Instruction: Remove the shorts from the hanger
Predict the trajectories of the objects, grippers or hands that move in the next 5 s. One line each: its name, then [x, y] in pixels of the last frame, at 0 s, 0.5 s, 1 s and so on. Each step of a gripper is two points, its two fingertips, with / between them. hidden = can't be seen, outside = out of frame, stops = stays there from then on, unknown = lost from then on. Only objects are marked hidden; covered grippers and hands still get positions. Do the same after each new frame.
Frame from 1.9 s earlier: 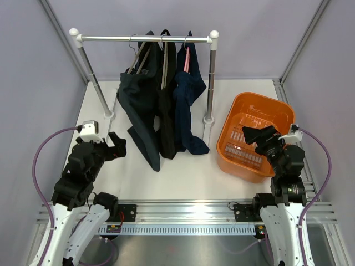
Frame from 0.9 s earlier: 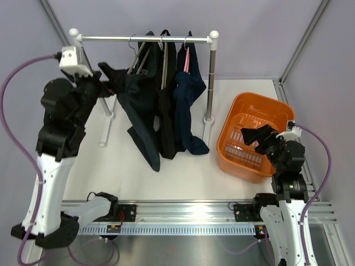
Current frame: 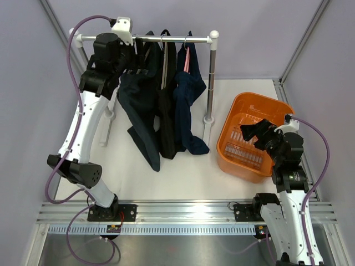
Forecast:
dark grey shorts: [141, 101] [141, 101] [140, 100] [132, 101] [128, 130] [131, 159] [127, 170] [124, 175] [122, 178] [119, 181] [118, 183]
grey hanger: [139, 61] [141, 61] [137, 60] [128, 64] [124, 96] [132, 132] [129, 145] [128, 152] [127, 154] [123, 155] [126, 152]
robot's left gripper: [127, 53]/[144, 55] [136, 58]/[144, 59] [138, 56]/[138, 56] [127, 60]/[128, 60] [125, 95]/[125, 95] [133, 129]/[134, 129] [132, 144]/[132, 144] [133, 151]/[133, 151] [131, 154]/[131, 154] [126, 157]/[126, 157] [122, 158]/[122, 159]
robot's right gripper: [242, 126]/[256, 133] [242, 125]/[256, 132] [241, 125]/[255, 132] [241, 124]/[255, 130] [236, 126]/[250, 129] [210, 137]/[222, 132] [158, 152]/[175, 143] [143, 140]/[160, 134] [150, 136]/[153, 136] [160, 127]/[160, 127] [163, 130]/[163, 130]

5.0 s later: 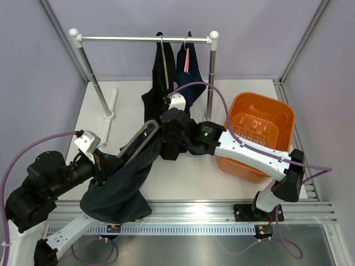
dark grey shorts: [118, 183] [124, 183] [129, 179] [138, 179] [173, 194] [220, 152] [252, 124] [256, 129] [253, 136] [248, 146] [247, 148]
grey hanger: [126, 152] [122, 136] [116, 121] [95, 105] [89, 98] [108, 103] [117, 115] [119, 119] [121, 123] [123, 127] [126, 127]
robot's left gripper: [122, 158]/[123, 159] [116, 141]/[116, 141] [115, 123]/[116, 123] [92, 105]/[92, 105] [85, 95]/[86, 95] [107, 97]/[108, 97] [119, 110]/[119, 110] [121, 113]/[121, 113] [122, 117]/[123, 117] [124, 120]/[125, 120] [128, 120]/[129, 121]
robot's right gripper: [163, 130]/[163, 130] [153, 150]/[153, 150] [141, 181]/[141, 181] [152, 198]/[152, 198] [192, 173]/[192, 173] [246, 93]/[246, 93] [304, 50]/[304, 50] [303, 36]/[303, 36] [276, 65]/[276, 65] [257, 107]/[257, 107] [249, 108]/[262, 121]

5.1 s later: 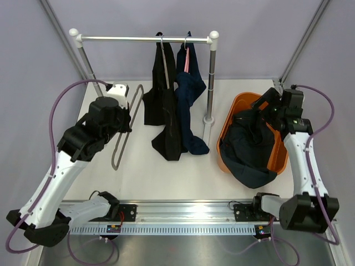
grey hanger: [126, 126] [125, 102] [124, 85] [125, 71] [127, 62] [123, 63] stops
robot's left gripper: [129, 118]/[129, 118] [128, 94]/[129, 94] [127, 77]/[128, 77] [127, 63]/[128, 63] [128, 55]/[129, 55] [124, 59]/[129, 59] [110, 57]/[118, 56] [126, 58]/[136, 58] [158, 64]/[168, 65] [161, 57]/[171, 56] [166, 60]/[169, 60]
robot's right gripper: [251, 105]/[265, 118] [249, 108]/[263, 118] [247, 110]/[261, 118] [245, 110]/[259, 118] [244, 111]/[258, 118] [242, 113]/[256, 119] [242, 114]/[255, 120] [241, 115]/[255, 122] [241, 118]/[255, 125] [241, 119]/[255, 126] [239, 121]/[253, 127]

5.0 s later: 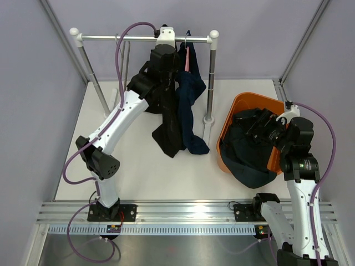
black shorts: [165, 100] [160, 97] [150, 110] [141, 138] [131, 160] [127, 169] [127, 170] [127, 170] [126, 171] [126, 173] [132, 181]
grey hanger: [167, 60] [159, 60] [145, 78] [132, 110] [120, 135] [115, 146] [114, 147] [114, 147] [113, 146] [111, 143] [105, 131]
robot's left gripper: [166, 60]/[168, 60] [160, 58]/[160, 58] [150, 69]/[150, 69] [136, 110]/[137, 110] [125, 135]/[125, 135] [122, 145]/[122, 145] [120, 146]/[121, 146] [121, 146]/[121, 147] [120, 147]/[121, 147] [115, 146]/[115, 146] [105, 134]/[106, 135]
robot's right gripper: [239, 121]/[253, 127] [239, 122]/[253, 128] [235, 123]/[251, 128] [212, 129]/[229, 128] [161, 132]/[180, 126] [135, 123]/[153, 118] [138, 125]/[151, 122] [139, 127]/[148, 125] [149, 114]/[149, 114] [148, 116]/[148, 116] [150, 133]/[150, 133]

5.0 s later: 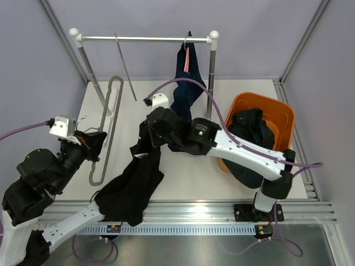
black shorts: [132, 182] [175, 159] [217, 137] [253, 119] [251, 128] [244, 135] [241, 138] [244, 136] stops
grey hanger: [105, 130] [110, 122] [115, 121] [118, 123] [121, 126] [124, 128] [126, 130] [126, 131] [129, 131] [128, 130] [130, 115]
robot's left gripper: [105, 132]/[106, 132] [113, 121]/[113, 121] [115, 122]/[115, 122] [119, 125]/[119, 125] [123, 127]/[123, 127] [127, 128]/[127, 128] [126, 130]/[126, 130] [127, 131]/[128, 131] [137, 127]/[138, 128] [127, 128]/[127, 128] [133, 120]/[133, 120]
robot's right gripper: [151, 134]/[151, 134] [178, 120]/[178, 120] [275, 55]/[275, 55] [318, 36]/[318, 36] [308, 63]/[308, 63] [255, 114]/[255, 114] [242, 134]/[243, 135] [255, 137]/[257, 140] [255, 132]/[260, 139] [245, 125]/[252, 132] [245, 126]/[253, 134]

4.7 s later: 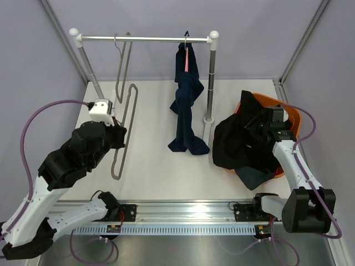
grey hanger: [124, 131] [136, 100] [139, 70] [141, 61] [141, 61] [138, 66] stops
robot's left gripper: [125, 129]/[125, 129] [141, 99]/[142, 99] [139, 65]/[139, 65] [143, 57]/[143, 57] [143, 58]/[144, 58] [137, 58]/[142, 59] [126, 51]/[133, 52] [161, 51]/[170, 54] [181, 61]/[192, 64] [180, 52]/[193, 55] [182, 54]/[194, 57]
robot's right gripper: [244, 126]/[251, 133] [247, 123]/[254, 131] [247, 121]/[256, 128] [246, 119]/[255, 126] [245, 119]/[255, 126] [245, 119]/[255, 126] [245, 119]/[255, 126] [245, 119]/[255, 126] stops

